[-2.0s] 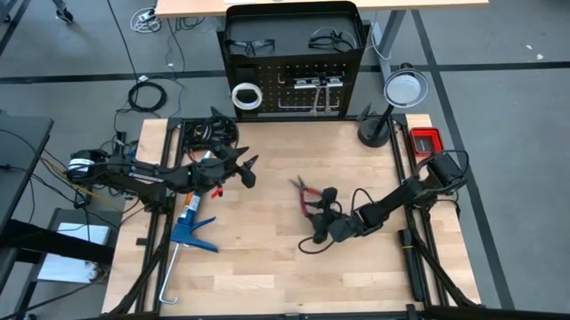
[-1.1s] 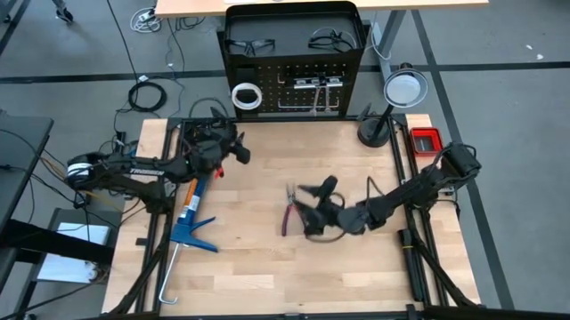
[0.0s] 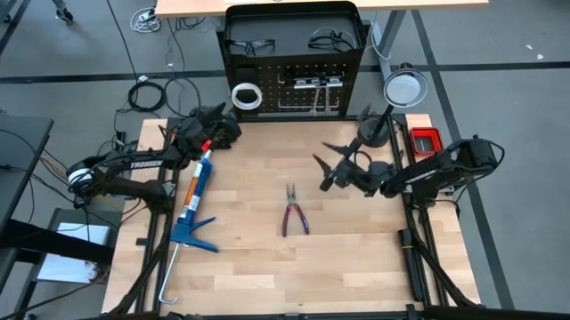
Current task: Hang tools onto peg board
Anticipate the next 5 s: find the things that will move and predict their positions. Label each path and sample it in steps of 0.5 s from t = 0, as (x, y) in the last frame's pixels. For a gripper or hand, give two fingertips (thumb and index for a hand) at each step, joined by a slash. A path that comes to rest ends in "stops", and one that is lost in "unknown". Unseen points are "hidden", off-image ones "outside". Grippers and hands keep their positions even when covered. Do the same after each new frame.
white tape roll: (247, 96) (247, 96) (247, 94) (245, 94) (245, 94) (246, 94) (246, 93) (247, 95) (245, 99) (248, 110) (260, 154)
robot's left gripper: (226, 103)/(236, 107) (228, 96)/(239, 100) (227, 92)/(238, 95) (229, 90)/(236, 93) (233, 92)/(234, 93) (235, 95)/(236, 95) (236, 95)/(237, 96) (238, 96)/(239, 96) (233, 100)/(234, 100) (235, 108)/(236, 108) (254, 147)/(255, 148)

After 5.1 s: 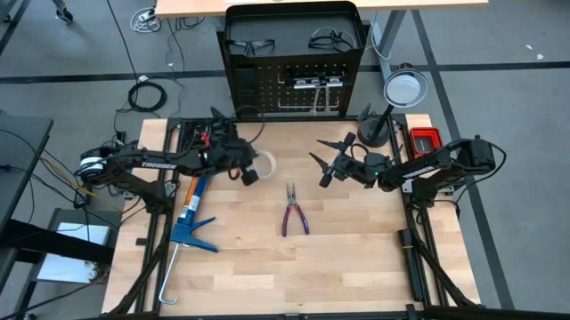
white tape roll: (263, 164) (269, 182) (273, 195) stops
human hand: outside outside outside outside (387, 318)/(386, 308) (382, 318)/(379, 303) (376, 317)/(370, 296) (379, 313)/(372, 290) (385, 308)/(377, 284) (385, 310)/(376, 287) (377, 317)/(372, 298)
robot's left gripper: (257, 153)/(258, 154) (270, 176)/(270, 177) (274, 176)/(275, 184) (285, 169)/(286, 179) (282, 166)/(284, 175) (280, 164)/(282, 173) (281, 162)/(283, 172) (281, 163)/(282, 172) (280, 163)/(282, 172) (280, 163)/(282, 172) (277, 157)/(280, 166)
robot's right gripper: (310, 152)/(317, 140) (310, 153)/(317, 140) (311, 152)/(318, 140) (310, 126)/(317, 115) (318, 99)/(322, 87) (323, 94)/(324, 82) (308, 96)/(309, 84) (318, 89)/(319, 77) (321, 87)/(321, 80) (321, 84)/(322, 81) (314, 88)/(315, 85)

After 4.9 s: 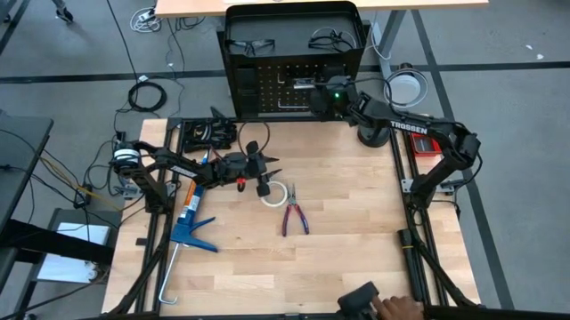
small grey box: hidden hidden (308, 188) (311, 209) (312, 218) stops
human hand: (377, 317)/(372, 298) outside outside outside outside (384, 318)/(380, 311) (382, 315)/(377, 303) (378, 309)/(372, 289) stops
robot's left gripper: (279, 160)/(282, 169) (269, 146)/(274, 154) (279, 158)/(282, 167) stops
robot's right gripper: (317, 86)/(317, 82) (305, 126)/(305, 121) (309, 187)/(308, 183) (310, 217)/(309, 214) (308, 191)/(307, 182) (313, 120)/(315, 109) (317, 97)/(320, 87) (314, 90)/(316, 80) stops

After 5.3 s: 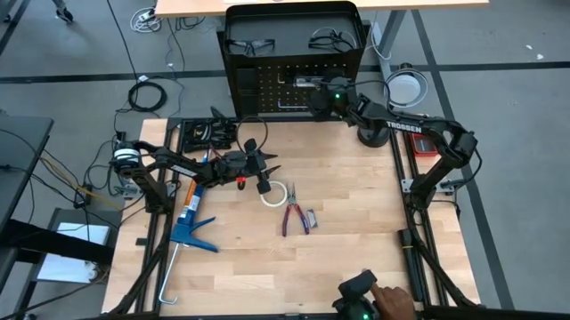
robot's right gripper: (313, 89)/(315, 81) (318, 87)/(319, 78) (321, 79)/(323, 71) (320, 81)/(323, 73) (317, 76)/(321, 69) (325, 73)/(328, 66) (315, 86)/(317, 79) (310, 92)/(311, 85) (317, 87)/(319, 80) stops

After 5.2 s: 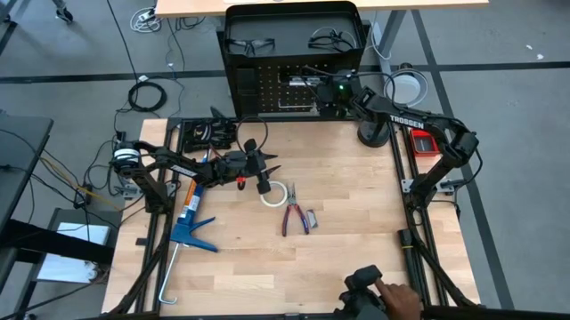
black and silver spirit level: (313, 81) (310, 83) (307, 85) (310, 97) (305, 135) (306, 166) (304, 180) (307, 176) stops
human hand: (383, 303)/(376, 280) (383, 310)/(376, 288) (382, 317)/(377, 297) outside outside outside outside outside outside outside outside
robot's left gripper: (277, 156)/(280, 165) (277, 156)/(280, 165) (278, 156)/(281, 165) (276, 153)/(279, 162) (275, 149)/(279, 158) (276, 152)/(280, 161) (277, 152)/(281, 161) (277, 153)/(281, 162) (277, 149)/(282, 158) (283, 146)/(286, 155) (282, 147)/(286, 156)
robot's right gripper: (320, 85)/(322, 80) (317, 87)/(319, 82) (316, 90)/(317, 85) (319, 103)/(320, 99) (315, 136)/(316, 131) (313, 171)/(314, 167) (310, 184)/(311, 179) (308, 184)/(310, 177) (309, 151)/(314, 145) (311, 120)/(318, 114) (313, 109)/(321, 106)

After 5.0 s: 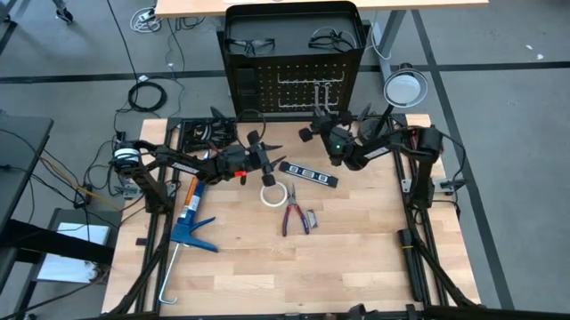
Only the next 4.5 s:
robot's right gripper: (313, 109)/(321, 106) (321, 100)/(329, 98) (318, 100)/(326, 97) (323, 101)/(331, 99) (324, 94)/(332, 92) (325, 91)/(333, 89) (322, 94)/(330, 93) (321, 93)/(329, 91) (324, 90)/(332, 89) (326, 89)/(332, 88)

